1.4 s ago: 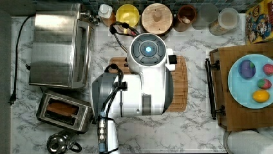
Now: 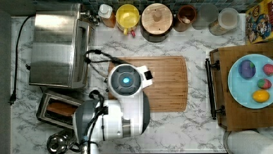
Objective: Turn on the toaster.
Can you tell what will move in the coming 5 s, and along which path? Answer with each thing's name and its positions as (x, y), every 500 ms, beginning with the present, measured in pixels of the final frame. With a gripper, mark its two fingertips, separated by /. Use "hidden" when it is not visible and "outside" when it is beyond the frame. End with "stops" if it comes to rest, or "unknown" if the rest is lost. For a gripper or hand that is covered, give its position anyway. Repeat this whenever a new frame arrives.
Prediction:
gripper: (123, 88)/(119, 87) (110, 106)/(106, 105) (102, 119)/(98, 119) (99, 122)/(95, 122) (98, 121)/(94, 121) (98, 120)/(94, 120) (99, 121)/(95, 120) (100, 122)/(96, 122) (99, 122)/(95, 122) (100, 118)/(97, 117) (101, 117)/(97, 117)

